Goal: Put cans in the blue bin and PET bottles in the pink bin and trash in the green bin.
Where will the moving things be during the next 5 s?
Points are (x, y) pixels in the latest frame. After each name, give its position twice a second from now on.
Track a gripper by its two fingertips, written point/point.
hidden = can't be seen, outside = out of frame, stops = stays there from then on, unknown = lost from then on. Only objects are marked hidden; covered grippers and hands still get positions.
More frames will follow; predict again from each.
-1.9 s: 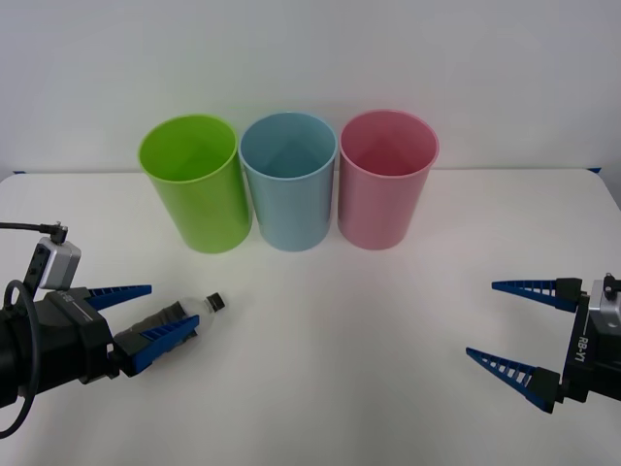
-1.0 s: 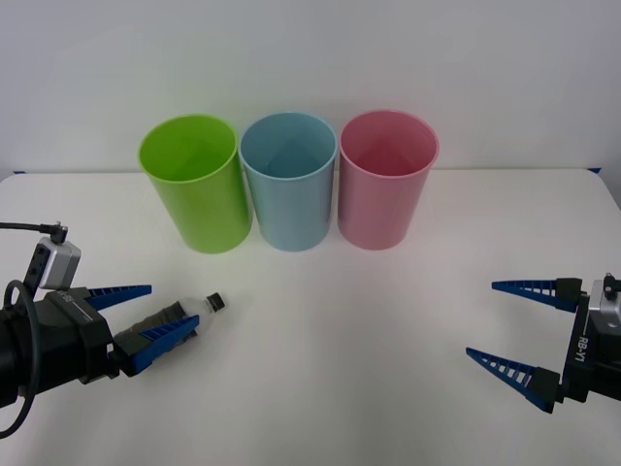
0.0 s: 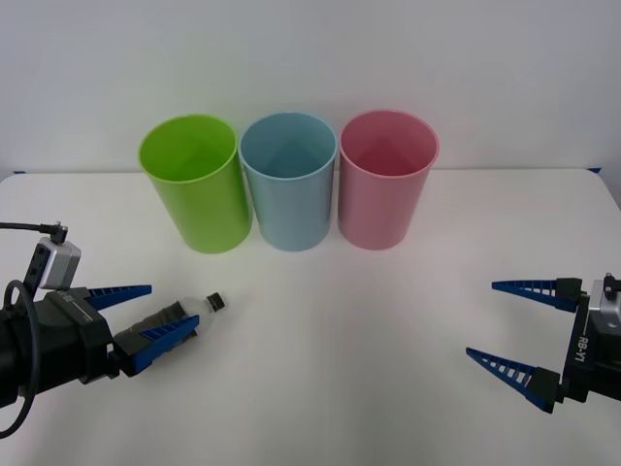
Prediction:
robot's left gripper: (194, 321)/(151, 292) (195, 322)/(152, 292) (193, 317)/(147, 271) (173, 309)/(126, 262) (150, 314)/(106, 270) (134, 339)/(93, 294) (137, 353)/(101, 304) (153, 358)/(121, 310) (173, 358)/(142, 312) (182, 358)/(152, 314) (181, 348)/(161, 317)

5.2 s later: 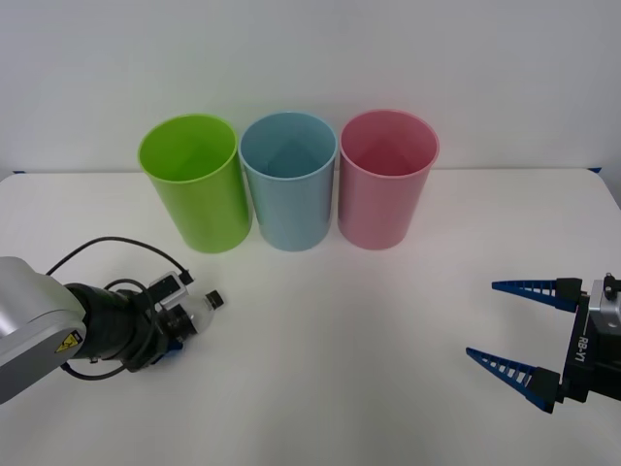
plastic bottle with dark drink and black cap: (166, 329) (170, 329) (192, 316) (215, 309) (229, 278) (229, 234) (246, 148) (295, 63) (325, 27) (348, 24) (360, 44)
robot's left gripper: (177, 342)/(165, 324) (180, 337)/(174, 327) (205, 326)/(198, 315) (229, 321)/(222, 311) (248, 290)/(242, 280) (250, 249)/(245, 240) (271, 163)/(263, 156) (319, 78)/(308, 75) (346, 42)/(335, 41) (375, 34)/(363, 34) (387, 44)/(374, 42)

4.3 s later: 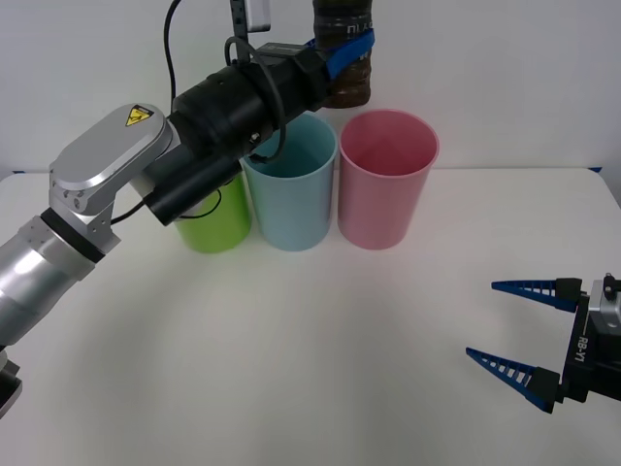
plastic bottle with dark drink and black cap: (343, 15) (354, 35) (366, 55) (376, 84) (380, 147) (382, 186) (379, 191) stops
robot's left gripper: (365, 31)/(353, 30) (382, 37)/(370, 36) (393, 59)/(381, 56) (396, 78)/(384, 75) (407, 73)/(381, 66) (424, 75)/(368, 61) (422, 80)/(369, 62) (369, 113)/(333, 88) (298, 145)/(271, 113) (233, 192)/(210, 146) (191, 259)/(165, 211)

